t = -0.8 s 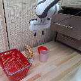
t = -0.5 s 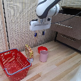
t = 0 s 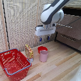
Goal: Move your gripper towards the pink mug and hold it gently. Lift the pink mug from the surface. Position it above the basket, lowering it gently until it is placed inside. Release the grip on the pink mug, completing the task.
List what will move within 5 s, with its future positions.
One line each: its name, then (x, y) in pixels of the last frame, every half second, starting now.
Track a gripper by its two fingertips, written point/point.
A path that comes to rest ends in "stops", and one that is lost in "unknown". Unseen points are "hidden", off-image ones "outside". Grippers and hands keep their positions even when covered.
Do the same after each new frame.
pink mug: (44, 56) (44, 56) (44, 56) (44, 56) (44, 56) (44, 57) (44, 52) (44, 44) (41, 35) (34, 29) (26, 30)
gripper: (48, 39)/(42, 40) (52, 44)/(46, 45) (54, 48)/(48, 50) (53, 53)/(47, 54) (51, 55)/(47, 56) (49, 55)/(48, 55) (49, 51)/(49, 51) (48, 42)/(48, 42) (45, 33)/(45, 33) (38, 28)/(38, 28) (30, 29)/(30, 29)

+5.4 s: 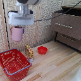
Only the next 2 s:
pink mug: (17, 34) (11, 45) (11, 56) (12, 64) (14, 66)
gripper: (22, 33)/(22, 33) (16, 44)/(16, 44) (15, 55)/(15, 55) (16, 61)/(16, 61) (18, 61)/(16, 62)

